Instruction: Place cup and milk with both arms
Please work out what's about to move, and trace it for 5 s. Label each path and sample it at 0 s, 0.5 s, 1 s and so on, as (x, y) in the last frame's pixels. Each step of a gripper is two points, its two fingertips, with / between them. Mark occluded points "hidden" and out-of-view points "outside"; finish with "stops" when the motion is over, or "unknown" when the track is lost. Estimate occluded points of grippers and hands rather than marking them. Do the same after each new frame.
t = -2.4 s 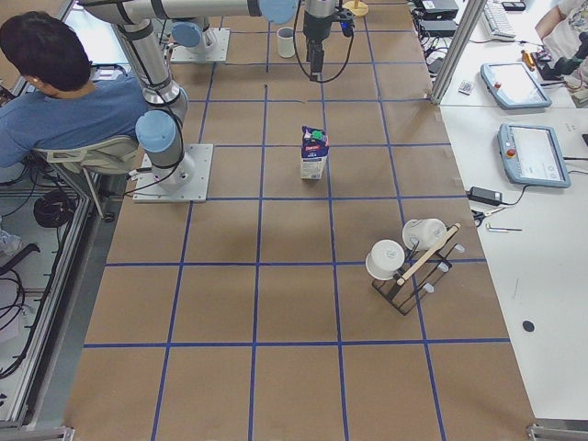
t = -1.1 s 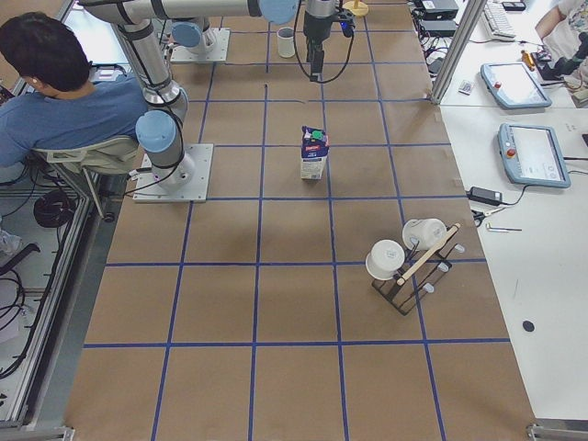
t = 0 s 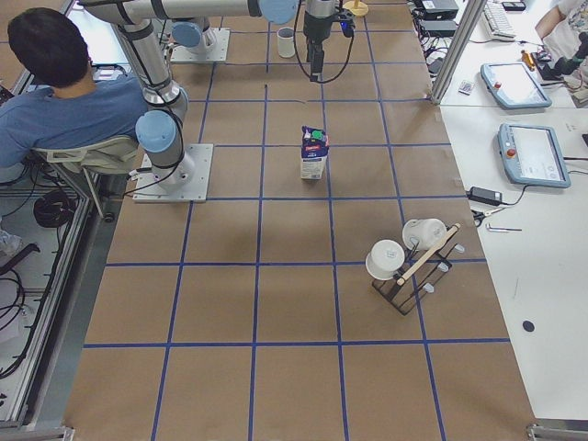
right gripper: (314, 81)/(316, 74) (315, 81)/(316, 75) (315, 82)/(317, 75) (316, 86)/(318, 79) (316, 99)/(318, 92) (316, 118)/(318, 111) (316, 132)/(318, 125) (317, 136)/(318, 127) stops

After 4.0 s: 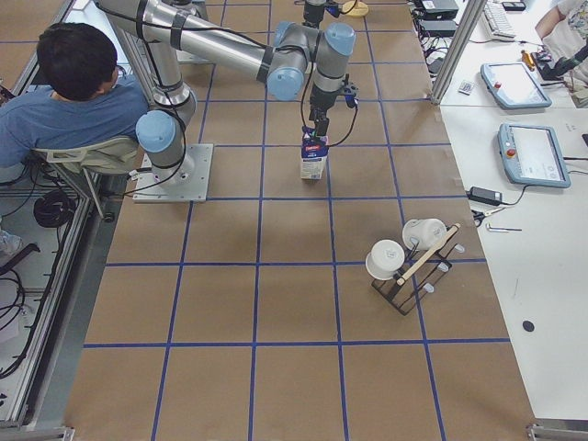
blue and white milk carton: (314, 153) (315, 153) (316, 153) (319, 146) (324, 136) (324, 125) (319, 114) (314, 102) (311, 98) stops
right gripper: (318, 139)/(318, 130) (317, 138)/(318, 130) (317, 138)/(318, 130) (320, 130)/(320, 123) (323, 120)/(324, 113) (323, 109)/(324, 102) (319, 97)/(320, 91) (314, 86)/(315, 79) (312, 81)/(313, 74) stops

